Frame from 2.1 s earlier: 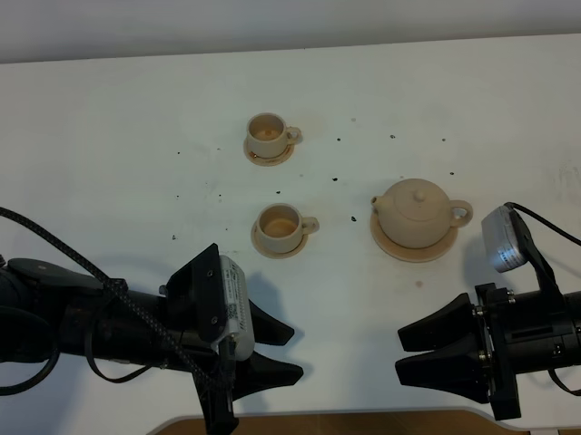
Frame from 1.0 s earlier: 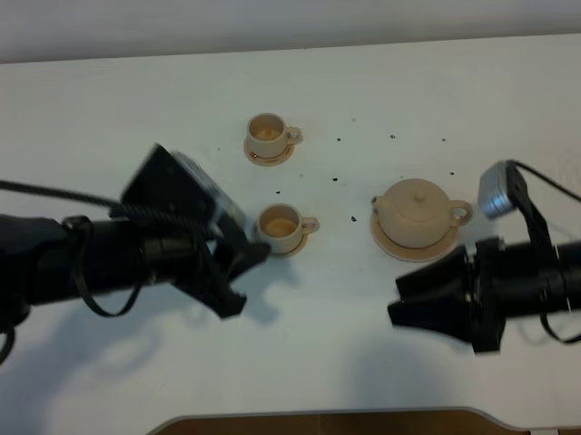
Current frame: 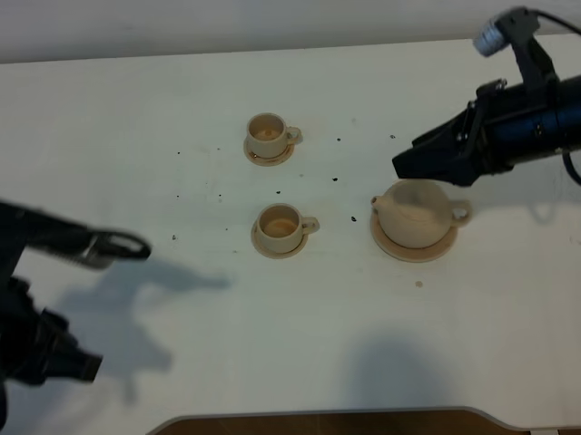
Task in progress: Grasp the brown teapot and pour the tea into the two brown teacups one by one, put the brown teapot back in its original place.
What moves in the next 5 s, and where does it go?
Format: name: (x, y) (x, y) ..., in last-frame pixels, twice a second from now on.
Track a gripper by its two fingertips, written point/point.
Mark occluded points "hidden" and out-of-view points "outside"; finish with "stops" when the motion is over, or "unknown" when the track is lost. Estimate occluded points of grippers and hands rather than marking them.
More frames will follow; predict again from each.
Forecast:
left gripper: (68, 324)/(99, 367) (47, 346)/(39, 415) (34, 385)/(23, 426) (23, 411)/(9, 433) (17, 405)/(3, 433) outside outside outside outside outside outside
right gripper: (412, 145)/(394, 166) (412, 137)/(393, 159) (412, 138)/(393, 160) (411, 140)/(392, 162) (410, 141)/(391, 163) (410, 141)/(390, 163) (407, 130)/(388, 153) (397, 111)/(377, 135) (382, 130)/(389, 158) (415, 168)/(422, 184) (464, 194)/(444, 197)

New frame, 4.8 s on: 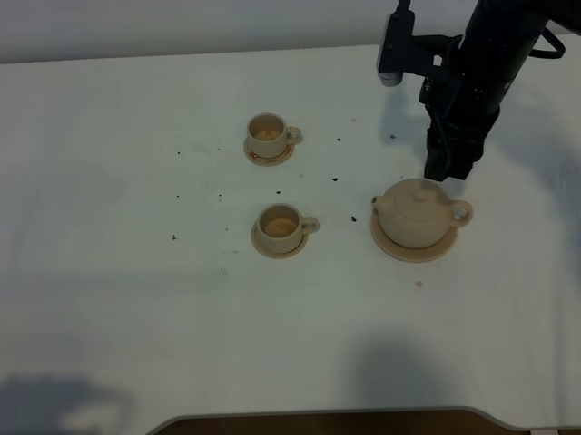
right gripper: (459, 176)/(434, 178) (465, 208)/(455, 213) (452, 203)/(469, 217) (456, 215)/(471, 228) (458, 219)/(473, 232) (458, 220)/(473, 234) (458, 217)/(476, 236) stops

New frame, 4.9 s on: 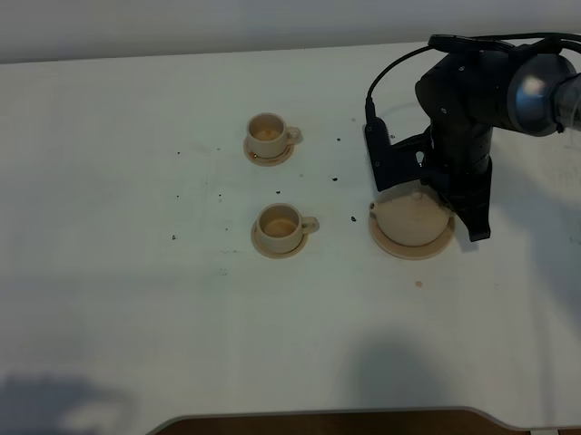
brown teapot: (415, 213) (407, 214) (400, 214) (394, 213) (393, 211) (393, 210) (393, 214) stops
large round brown saucer: (411, 224) (407, 225) (402, 228) (395, 228) stops
right gripper: (457, 214)/(479, 238) (451, 212)/(469, 235) (447, 218)/(455, 238) (442, 223)/(432, 238) (435, 227)/(411, 233) (431, 231)/(400, 230) (428, 234)/(397, 231) (429, 241)/(399, 234) (433, 237)/(406, 234) (433, 235)/(409, 236) (433, 234)/(411, 241)

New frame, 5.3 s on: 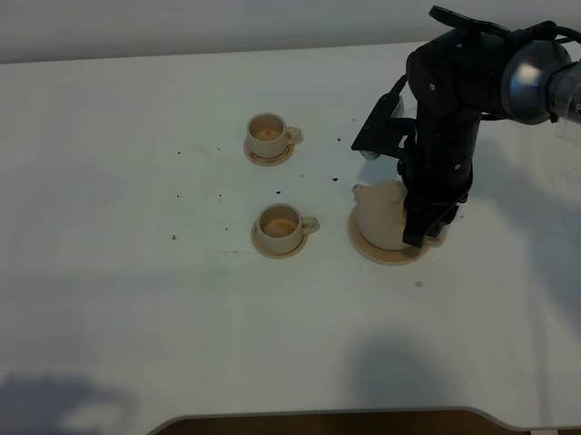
brown teapot: (394, 216) (394, 216) (394, 215) (394, 214) (394, 213) (396, 212) (388, 191) (360, 155) (317, 122) (309, 114) (317, 110)
right gripper: (433, 234)/(412, 244) (435, 237)/(413, 248) (435, 237)/(413, 247) (435, 234)/(412, 244) (436, 229)/(413, 244) (437, 228)/(414, 241) (430, 206)/(406, 222) (402, 173)/(379, 192) (358, 139)/(336, 163) (349, 128)/(329, 156) (355, 122)/(337, 150)

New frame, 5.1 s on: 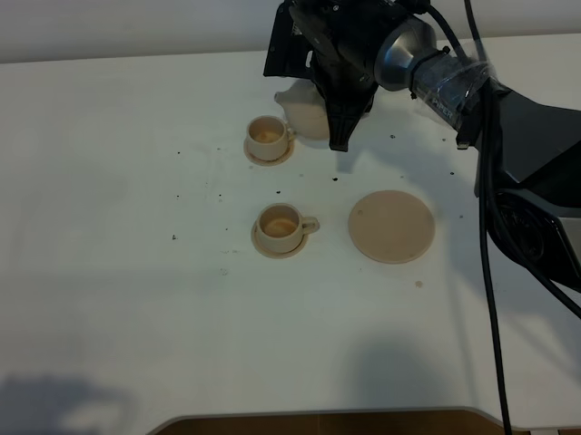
brown teapot: (319, 109) (323, 109) (324, 109) (322, 108) (321, 102) (320, 100) (316, 98) (315, 100) (314, 97) (310, 96) (309, 93)
right gripper: (357, 121)/(339, 149) (361, 119)/(346, 149) (360, 119)/(347, 151) (357, 120)/(345, 153) (357, 112)/(349, 147) (358, 105)/(351, 140) (353, 102)/(349, 137) (353, 101)/(351, 137) (353, 97)/(354, 131) (350, 94)/(354, 127) (351, 90)/(357, 123)

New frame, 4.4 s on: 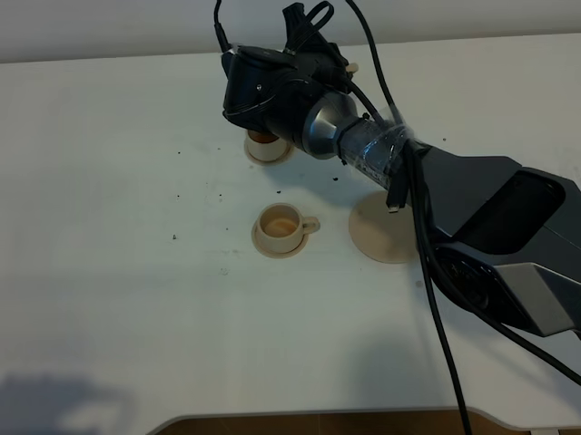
brown teapot: (310, 96) (309, 93) (309, 91) (308, 88) (306, 86) (305, 84) (300, 87) (299, 88) (294, 80) (285, 67) (275, 49)
right gripper: (350, 94)/(354, 128) (351, 90)/(356, 123) (351, 86)/(359, 119) (351, 82)/(361, 114) (350, 77)/(363, 109) (349, 73)/(363, 105) (345, 76)/(360, 107) (344, 78)/(359, 108) (336, 78)/(343, 111) (323, 78)/(317, 114) (310, 82)/(282, 111)

